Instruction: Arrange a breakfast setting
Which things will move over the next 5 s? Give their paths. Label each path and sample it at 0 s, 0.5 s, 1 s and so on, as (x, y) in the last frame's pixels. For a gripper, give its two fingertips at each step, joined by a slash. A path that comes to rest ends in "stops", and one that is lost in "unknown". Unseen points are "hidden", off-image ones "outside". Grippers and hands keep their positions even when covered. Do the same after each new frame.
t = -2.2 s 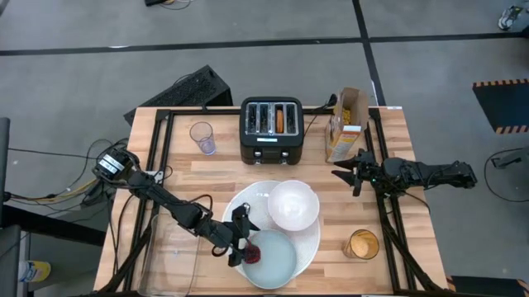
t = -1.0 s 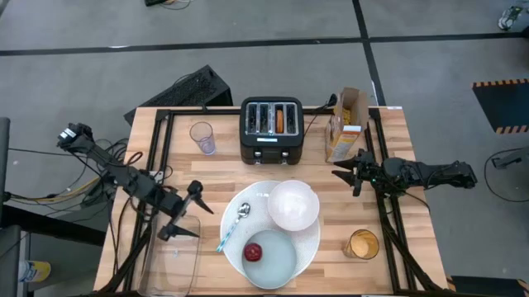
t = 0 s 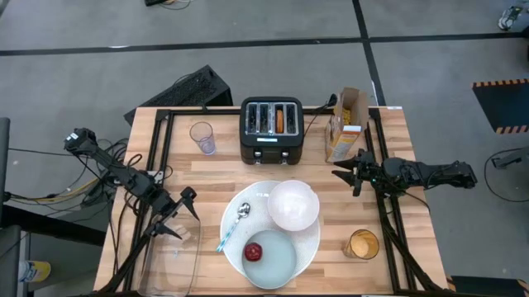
robot's left gripper: (199, 221)/(183, 239) (205, 217)/(192, 235) (203, 214)/(191, 232) (198, 209)/(184, 228) stops
robot's right gripper: (332, 171)/(334, 163) (332, 171)/(334, 163) (332, 171)/(334, 163) (332, 171)/(334, 163) (334, 167)/(334, 160) (354, 157)/(348, 150) (372, 138)/(367, 127) (345, 153)/(350, 150) (342, 163)/(351, 162) (340, 162)/(356, 161) (335, 161)/(356, 161)

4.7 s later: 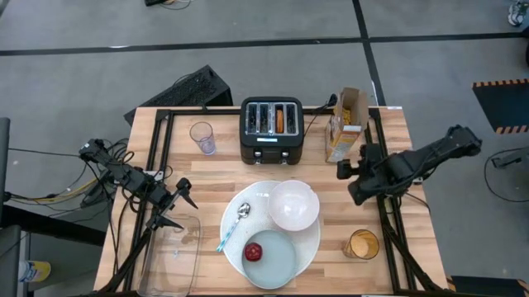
robot's right gripper: (338, 162)/(358, 161) (332, 160)/(354, 160) (330, 163)/(351, 162) (328, 164)/(348, 164) (326, 154)/(346, 155) (327, 143)/(346, 143) (331, 134)/(351, 137) (335, 135)/(348, 137) (337, 137)/(347, 138) (342, 141)/(352, 141) (346, 141)/(356, 139)

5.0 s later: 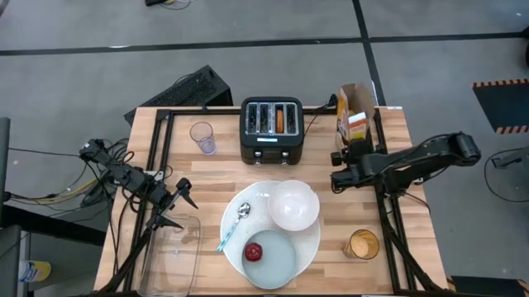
cereal box: (355, 121) (351, 119) (343, 130) (342, 148) (343, 157) (342, 159) (339, 160) (337, 161) (336, 161) stops
robot's right gripper: (346, 141)/(356, 139) (350, 140)/(360, 136) (351, 144)/(358, 136) (355, 155)/(357, 145) (357, 156)/(355, 146) (353, 152)/(349, 145) (349, 154)/(343, 149) (348, 154)/(343, 149) (348, 149)/(342, 146) (346, 151)/(340, 148) (344, 153)/(338, 151)

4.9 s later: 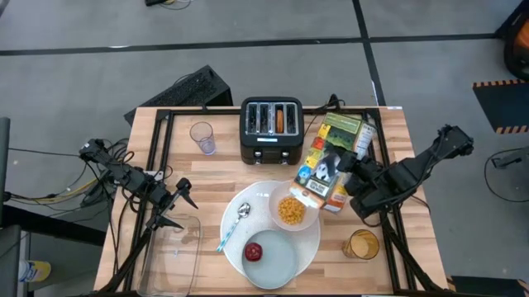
cereal box: (332, 162) (332, 162) (331, 163) (333, 166) (338, 169) (341, 167) (342, 135) (356, 107) (359, 111) (362, 115) (359, 124)
robot's right gripper: (345, 152)/(339, 150) (344, 152)/(338, 151) (344, 153)/(338, 151) (348, 156)/(343, 153) (353, 162)/(349, 155) (354, 165)/(354, 155) (350, 150)/(356, 141) (353, 126)/(362, 120) (353, 120)/(362, 119) (348, 129)/(357, 128) (346, 139)/(354, 139)

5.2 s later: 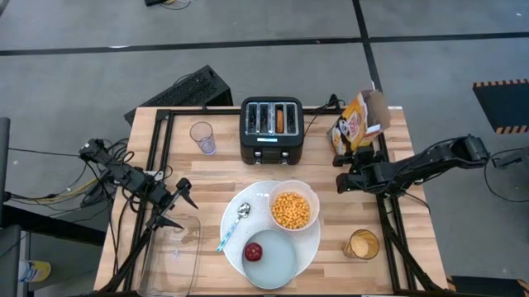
robot's right gripper: (346, 141)/(354, 140) (342, 139)/(354, 138) (336, 141)/(355, 140) (335, 144)/(353, 140) (338, 145)/(355, 139) (344, 145)/(358, 138) (342, 159)/(351, 154) (336, 174)/(341, 169) (323, 171)/(327, 166) (311, 163)/(314, 157) (291, 154)/(298, 145)

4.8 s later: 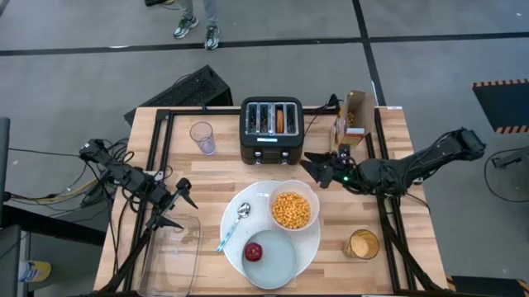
robot's right gripper: (301, 159)/(305, 153) (283, 148)/(293, 140) (280, 144)/(289, 141) (279, 138)/(291, 131) (284, 120)/(299, 115) (286, 104)/(303, 98) (269, 103)/(287, 97) (263, 110)/(283, 102) (270, 107)/(290, 105) (269, 113)/(285, 111) (273, 117)/(289, 115)

